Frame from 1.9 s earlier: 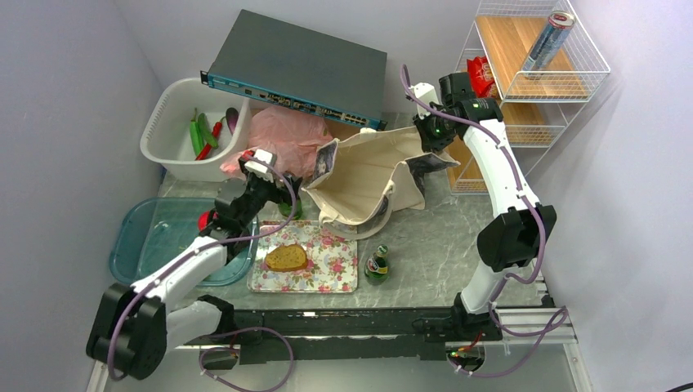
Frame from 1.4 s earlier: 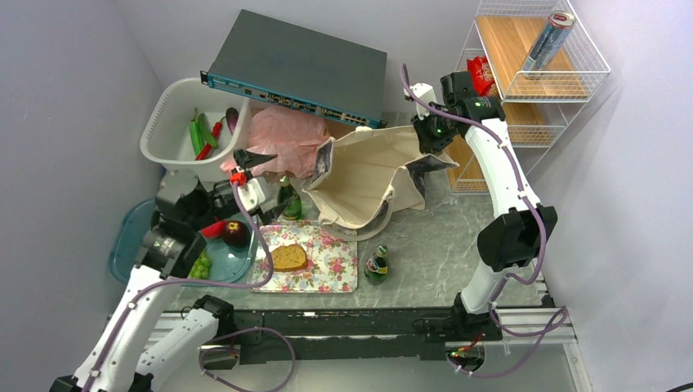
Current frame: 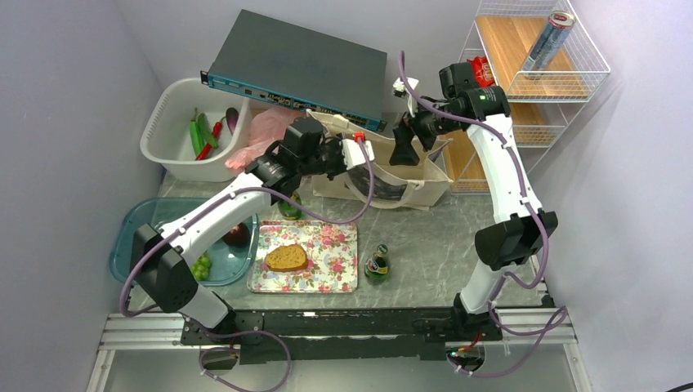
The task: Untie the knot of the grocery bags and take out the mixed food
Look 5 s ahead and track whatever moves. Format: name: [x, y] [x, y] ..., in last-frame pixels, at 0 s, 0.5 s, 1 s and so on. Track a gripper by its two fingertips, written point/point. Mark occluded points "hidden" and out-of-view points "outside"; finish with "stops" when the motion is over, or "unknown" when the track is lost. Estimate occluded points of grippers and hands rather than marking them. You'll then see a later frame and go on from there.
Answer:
beige canvas tote bag: [381, 168] [385, 172] [396, 177] [431, 199] [472, 227] [511, 241] [521, 231] [528, 232] [534, 229] stops
robot's left gripper: [359, 158]/[359, 158] [362, 145]/[362, 145] [356, 130]/[370, 159] [347, 126]/[361, 161] [348, 131]/[361, 166] [352, 134]/[364, 169] [343, 139]/[355, 171] [291, 139]/[306, 166] [287, 159]/[300, 188] [276, 168]/[291, 198] [267, 181]/[283, 211]
robot's right gripper: [389, 163]/[401, 141] [375, 168]/[385, 147] [400, 155]/[400, 155] [443, 179]/[443, 179] [493, 210]/[493, 210] [526, 223]/[526, 223] [533, 208]/[549, 208] [526, 189]/[575, 184] [453, 188]/[480, 166] [394, 251]/[398, 220] [378, 269]/[375, 243]

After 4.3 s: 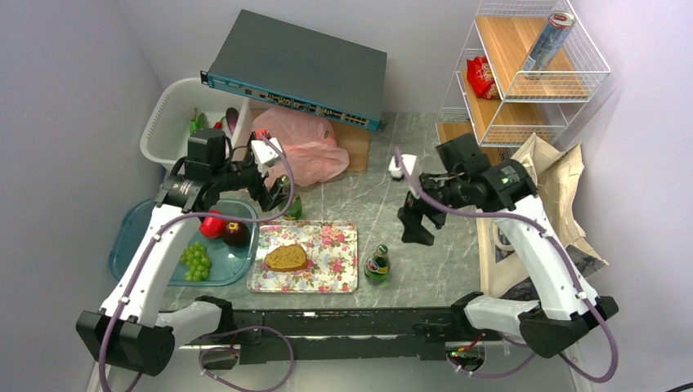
green glass bottle: [377, 265] [377, 265] [377, 265] [378, 264] [400, 239] [413, 218] [415, 212] [415, 212] [415, 211] [415, 210] [421, 198]
robot's left gripper: [280, 163]/[294, 194] [268, 178]/[284, 208] [266, 184]/[283, 214] [266, 185]/[282, 215] [266, 184]/[283, 214] [268, 182]/[284, 212] [267, 184]/[284, 214] [264, 186]/[282, 214] stops
robot's right gripper: [403, 239]/[411, 210] [380, 266]/[378, 238] [377, 266]/[375, 247] [379, 259]/[378, 249] [406, 226]/[407, 216] [417, 203]/[418, 194] [413, 195]/[415, 162] [412, 236]/[398, 208] [420, 234]/[401, 210] [428, 225]/[409, 203] [432, 215]/[419, 199]

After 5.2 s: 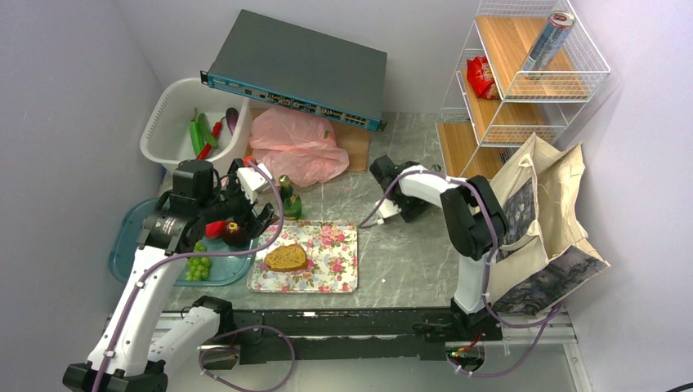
green glass bottle: [426, 189] [431, 161] [440, 147] [451, 133] [457, 128] stops
robot's left gripper: [260, 188]/[279, 217] [257, 191]/[277, 219] [257, 191]/[277, 219] [258, 193]/[278, 220] [259, 195]/[279, 222] [260, 195]/[280, 222] [261, 196]/[280, 222] [261, 196]/[280, 222] [261, 197]/[281, 223] [257, 200]/[280, 222] [261, 185]/[285, 200]
robot's right gripper: [435, 200]/[423, 183] [443, 174]/[432, 159] [446, 160]/[437, 145] [457, 150]/[447, 134] [464, 147]/[453, 132] [463, 142]/[452, 128] [466, 140]/[453, 119] [464, 143]/[450, 121] [448, 151]/[433, 128] [437, 203]/[421, 179] [440, 228]/[430, 199]

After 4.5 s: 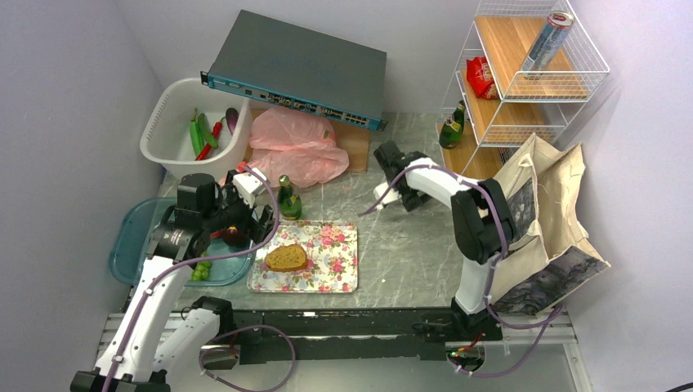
green glass bottle: [289, 199] [289, 199] [289, 199] [297, 200] [338, 201] [391, 220] [392, 221] [392, 222] [391, 224] [391, 225] [399, 217]
robot's left gripper: [257, 198]/[279, 222] [258, 190]/[282, 206] [274, 171]/[294, 186] [296, 183]/[297, 185] [333, 179]/[336, 183] [393, 199]/[395, 204] [390, 177]/[399, 204] [263, 139]/[284, 163] [230, 163]/[255, 180] stops
robot's right gripper: [437, 188]/[422, 165] [442, 226]/[430, 199] [442, 233]/[441, 200] [446, 239]/[450, 205] [444, 236]/[450, 201] [445, 230]/[456, 193] [442, 227]/[451, 189] [388, 235]/[375, 201] [383, 241]/[367, 216] [403, 239]/[389, 215] [410, 229]/[400, 212]

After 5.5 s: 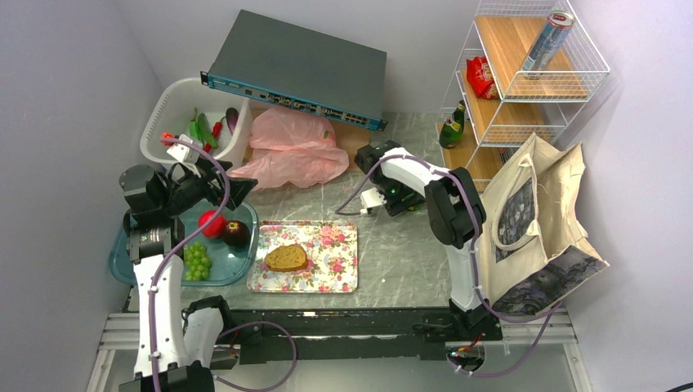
green glass bottle: [414, 195] [427, 185] [435, 178] [440, 171] [447, 164] [455, 158] [464, 151] stops
pink plastic bag: [295, 148] [295, 148] [295, 148] [295, 148] [295, 148] [295, 148] [295, 148] [295, 148] [295, 148] [295, 149] [304, 159]
robot's left gripper: [233, 164]/[256, 179] [232, 165]/[255, 180] [231, 162]/[255, 176] [231, 162]/[255, 176] [232, 162]/[255, 176] [232, 163]/[255, 176] [232, 162]/[255, 176] [232, 163]/[255, 176] [231, 171]/[255, 180] [269, 154]/[287, 174] [297, 187]/[297, 187]
robot's right gripper: [424, 202]/[415, 185] [435, 191]/[426, 176] [447, 188]/[438, 173] [447, 177]/[438, 162] [451, 172]/[441, 157] [459, 164]/[450, 149] [472, 161]/[463, 147] [473, 161]/[460, 140] [462, 160]/[451, 137] [441, 190]/[432, 163] [412, 211]/[413, 177]

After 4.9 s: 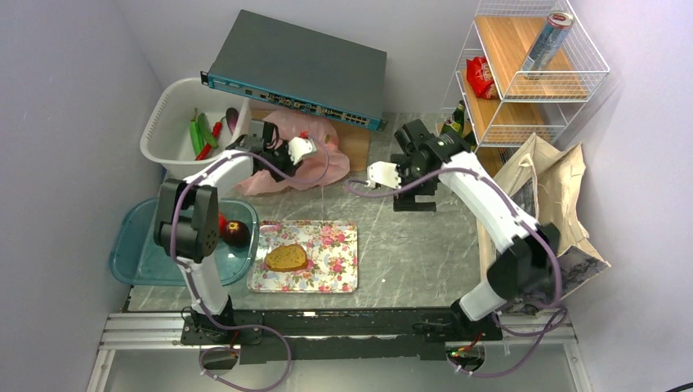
beige canvas tote bag: [537, 227] [537, 227] [537, 227] [537, 227] [537, 227] [537, 227] [532, 227] [499, 227] [482, 227] [467, 227] [453, 227]
pink plastic bag: [297, 153] [328, 180] [341, 204] [364, 200] [362, 191] [345, 184] [347, 178] [350, 172] [367, 145] [385, 117] [402, 92]
robot's left gripper: [293, 169]/[295, 174] [343, 188]/[343, 188] [354, 173]/[353, 195] [368, 173]/[367, 210] [353, 186]/[353, 186] [342, 184]/[342, 184] [343, 181]/[343, 181] [347, 175]/[347, 175] [358, 158]/[358, 158] [366, 133]/[366, 133] [405, 95]/[405, 95]
robot's right gripper: [422, 209]/[420, 177] [368, 216]/[371, 179] [357, 196]/[357, 196] [371, 187]/[371, 187] [404, 171]/[426, 132] [508, 206]/[553, 191] [526, 232]/[540, 228] [492, 207]/[492, 207] [423, 241]/[436, 217] [448, 184]/[484, 161] [481, 202]/[519, 198]

